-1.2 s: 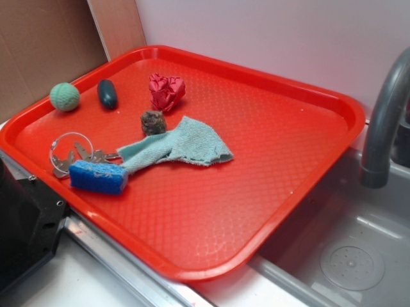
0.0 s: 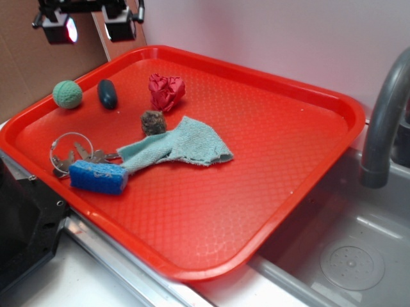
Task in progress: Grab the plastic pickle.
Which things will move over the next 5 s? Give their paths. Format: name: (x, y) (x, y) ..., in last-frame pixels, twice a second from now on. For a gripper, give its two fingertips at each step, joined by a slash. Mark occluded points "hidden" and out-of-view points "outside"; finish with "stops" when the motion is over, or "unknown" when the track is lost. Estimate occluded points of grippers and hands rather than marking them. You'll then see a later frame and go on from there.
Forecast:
dark green plastic pickle: (107, 94) (107, 94) (107, 94) (110, 92) (114, 90) (114, 89) (111, 91) (111, 91) (111, 91) (108, 92) (107, 93)
light green ball: (67, 95) (67, 95) (67, 95) (69, 93) (71, 92) (69, 94) (64, 97) (63, 98) (64, 98) (64, 102) (66, 103)
robot's right gripper: (70, 44)/(117, 41) (82, 87)/(126, 77) (84, 110)/(126, 100) (93, 110)/(135, 103) (101, 108)/(127, 104) (91, 63)/(103, 65) outside/(124, 1) (84, 28)/(125, 31) (78, 71)/(122, 64) (85, 105)/(125, 89) (91, 109)/(130, 94)

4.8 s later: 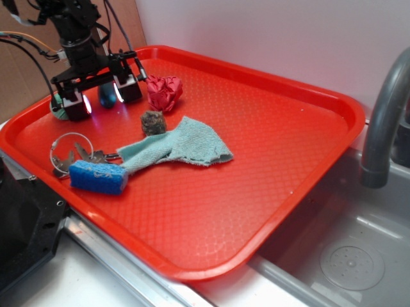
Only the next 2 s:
dark green plastic pickle: (107, 93) (107, 92) (111, 88) (112, 56) hidden
light green ball: (65, 106) (69, 100) (72, 97) (66, 95) (60, 98)
robot's right gripper: (87, 113)/(126, 97) (92, 106)/(130, 93) (98, 100)/(123, 93) (109, 47)/(137, 47) outside

